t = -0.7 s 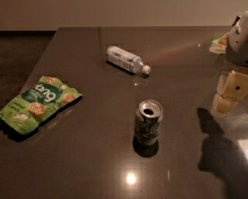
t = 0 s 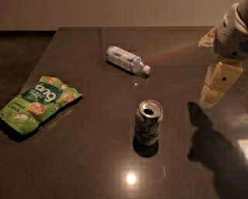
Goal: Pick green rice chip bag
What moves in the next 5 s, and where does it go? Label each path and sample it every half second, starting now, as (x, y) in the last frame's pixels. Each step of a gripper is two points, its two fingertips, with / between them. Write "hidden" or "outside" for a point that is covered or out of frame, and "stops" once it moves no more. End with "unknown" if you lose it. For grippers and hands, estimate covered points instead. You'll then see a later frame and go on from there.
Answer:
robot gripper: (205, 106)/(200, 45) (179, 95)/(174, 37) (152, 85)/(149, 29) (128, 82)/(123, 28) (108, 93)/(99, 41) (94, 100)/(77, 49) (92, 98)/(61, 49) (88, 98)/(55, 50) (78, 100)/(43, 57) (67, 104)/(31, 66) (56, 110)/(17, 77)

